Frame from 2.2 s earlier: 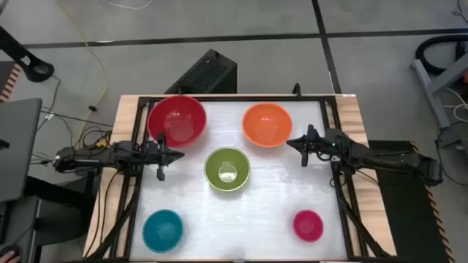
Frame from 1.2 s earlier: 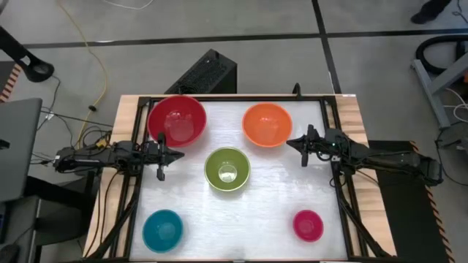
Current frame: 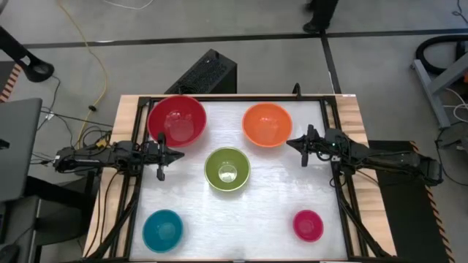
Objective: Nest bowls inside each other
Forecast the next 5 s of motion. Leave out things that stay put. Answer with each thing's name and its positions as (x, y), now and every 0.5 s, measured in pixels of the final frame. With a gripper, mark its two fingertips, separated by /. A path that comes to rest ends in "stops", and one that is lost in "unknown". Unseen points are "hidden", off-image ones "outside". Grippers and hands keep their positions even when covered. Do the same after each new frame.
orange bowl: (267, 124) (267, 124) (267, 124) (267, 124) (267, 124) (267, 124) (267, 124) (267, 124) (266, 123) (258, 114) (227, 106)
right gripper: (287, 143)/(287, 141) (287, 143)/(287, 141) (287, 143)/(287, 141) (287, 137)/(287, 135) (290, 115)/(291, 111) (286, 115)/(292, 107) (282, 115)/(290, 107) (280, 117)/(286, 110) (280, 113)/(284, 109) (274, 103)/(277, 101) (244, 94)/(246, 91)

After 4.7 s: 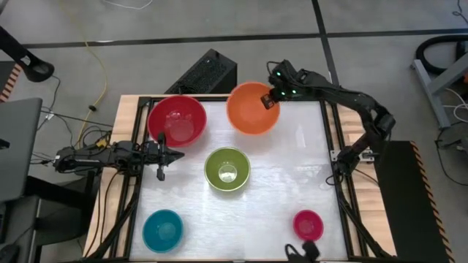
large red bowl: (177, 121) (177, 121) (177, 121) (177, 121) (179, 122) (185, 123) stops
orange bowl: (253, 108) (209, 104) (188, 105) (183, 109) (182, 115) (187, 118) (189, 119) (189, 119) (189, 119) (189, 120) (187, 124)
right gripper: (271, 98)/(273, 95) (225, 91)/(228, 88) (204, 92)/(206, 90) (198, 97)/(200, 94) (195, 101)/(198, 98) (195, 101)/(198, 98) (193, 101)/(196, 97) (196, 102)/(198, 98) (198, 103)/(201, 98) (200, 106)/(205, 99) (210, 111)/(216, 103)

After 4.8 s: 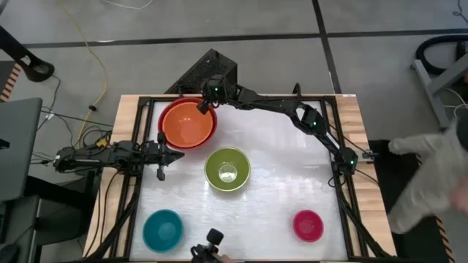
green bowl: (227, 169) (227, 169) (227, 169) (228, 169) (229, 169) (222, 157) (209, 137) (197, 118) (188, 112) (184, 121) (188, 123)
right gripper: (203, 107)/(208, 99) (222, 117)/(227, 107) (230, 155)/(234, 145) (232, 160)/(235, 152) (233, 157)/(235, 153) (228, 145)/(230, 141) (219, 125)/(222, 122) (211, 106)/(213, 103) (202, 102)/(204, 99) (199, 109)/(202, 106) (200, 110)/(203, 107)

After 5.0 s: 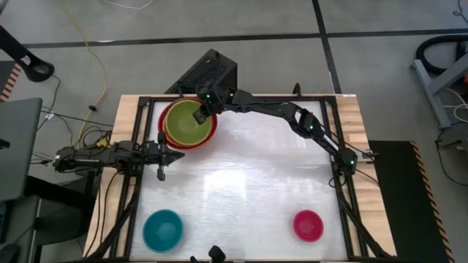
right gripper: (200, 110)/(203, 107) (198, 113)/(204, 106) (198, 112)/(205, 105) (202, 142)/(208, 134) (193, 208)/(197, 202) (184, 212)/(189, 211) (175, 217)/(182, 220) (176, 219)/(182, 222) (177, 221)/(183, 224) (175, 220)/(180, 221) (172, 216)/(176, 216)

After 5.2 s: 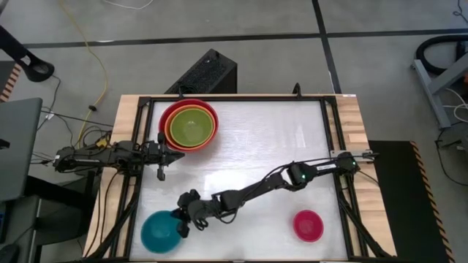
teal bowl: (162, 232) (184, 198) (204, 147) (198, 112) (192, 118) (192, 122) (192, 125) stops
right gripper: (171, 214)/(175, 213) (192, 182)/(195, 181) (212, 133)/(215, 130) (208, 99)/(211, 96) (201, 105)/(204, 102) (200, 109)/(203, 106) (198, 112)/(203, 109) (198, 112)/(206, 107) (202, 113)/(208, 106) (203, 118)/(210, 111) (206, 123)/(213, 115)

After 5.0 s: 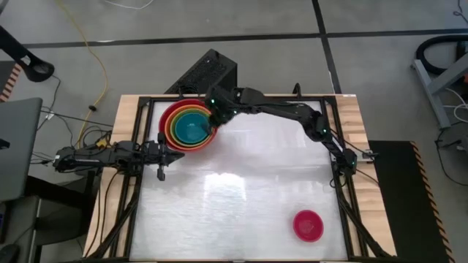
small pink bowl: (308, 226) (308, 226) (308, 226) (308, 226) (308, 226) (303, 222) (268, 191) (222, 148) (195, 127) (189, 125) (190, 127)
right gripper: (206, 123)/(213, 115) (247, 163)/(254, 156) (300, 204)/(312, 203) (307, 216)/(318, 212) (311, 219)/(318, 215) (308, 216)/(312, 213) (275, 185)/(278, 182) (230, 141)/(232, 138) (202, 120)/(205, 117) (196, 117)/(199, 114) (195, 119)/(201, 113)

